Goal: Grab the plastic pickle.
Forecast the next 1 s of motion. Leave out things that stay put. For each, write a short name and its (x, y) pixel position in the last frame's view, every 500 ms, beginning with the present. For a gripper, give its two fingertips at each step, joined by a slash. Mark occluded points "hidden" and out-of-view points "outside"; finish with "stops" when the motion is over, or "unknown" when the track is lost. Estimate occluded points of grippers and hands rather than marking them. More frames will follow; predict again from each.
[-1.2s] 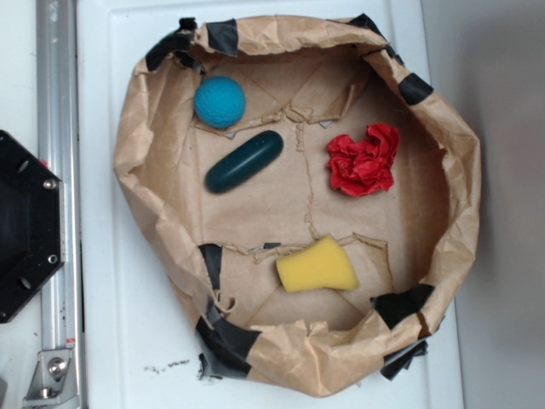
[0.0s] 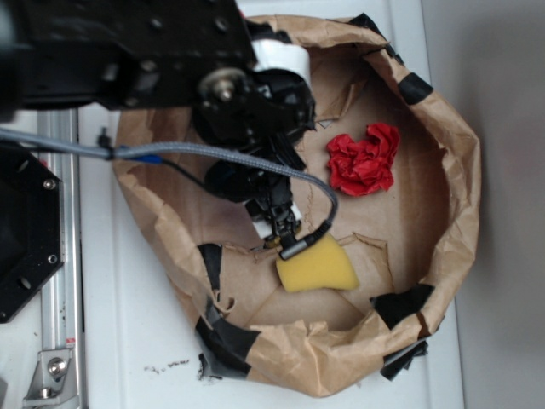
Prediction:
black robot gripper: (285, 240)/(250, 92) (268, 228)/(241, 104) (258, 221)/(233, 108)

